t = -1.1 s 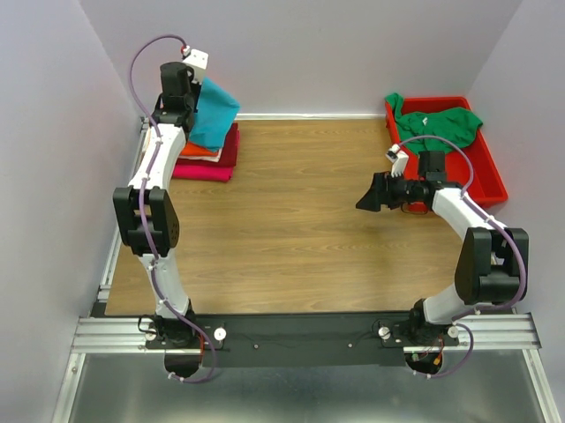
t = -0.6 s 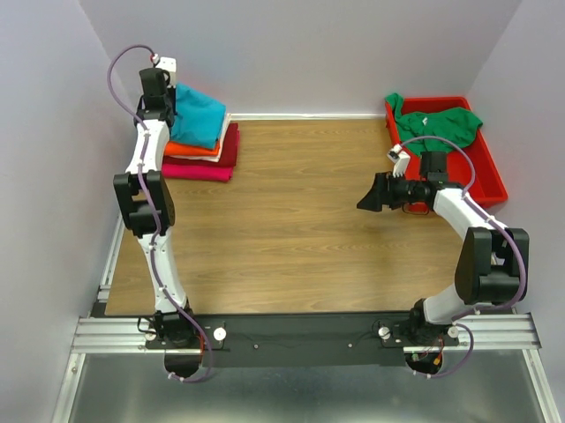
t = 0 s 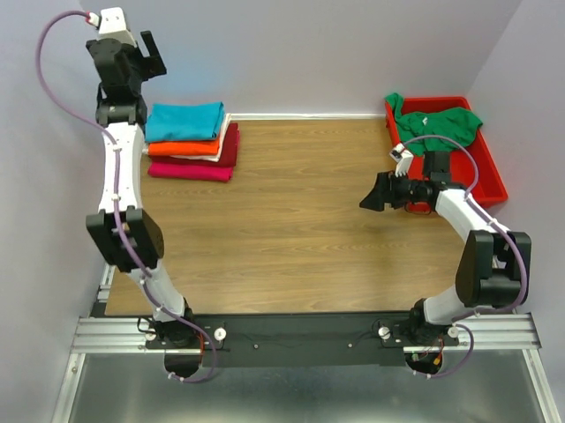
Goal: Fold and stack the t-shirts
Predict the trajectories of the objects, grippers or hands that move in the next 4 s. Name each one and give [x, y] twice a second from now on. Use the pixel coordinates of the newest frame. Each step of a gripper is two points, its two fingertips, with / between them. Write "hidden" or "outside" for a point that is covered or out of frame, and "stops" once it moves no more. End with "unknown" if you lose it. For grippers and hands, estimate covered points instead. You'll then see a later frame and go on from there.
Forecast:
robot's left gripper: [120, 59]/[153, 53] [182, 98]/[189, 97] [207, 118]/[208, 118] [211, 139]/[212, 137] [169, 80]/[176, 78] [183, 125]/[187, 121] [182, 133]/[186, 128] [174, 87]/[192, 90] [167, 152]/[202, 160]
robot's right gripper: [361, 204]/[376, 200] [374, 195]/[394, 186] [375, 197]/[395, 187] [375, 198]/[395, 189] [375, 197]/[396, 187] [376, 197]/[396, 187] [376, 197]/[397, 187] [397, 181]/[425, 169] [436, 151]/[472, 157]

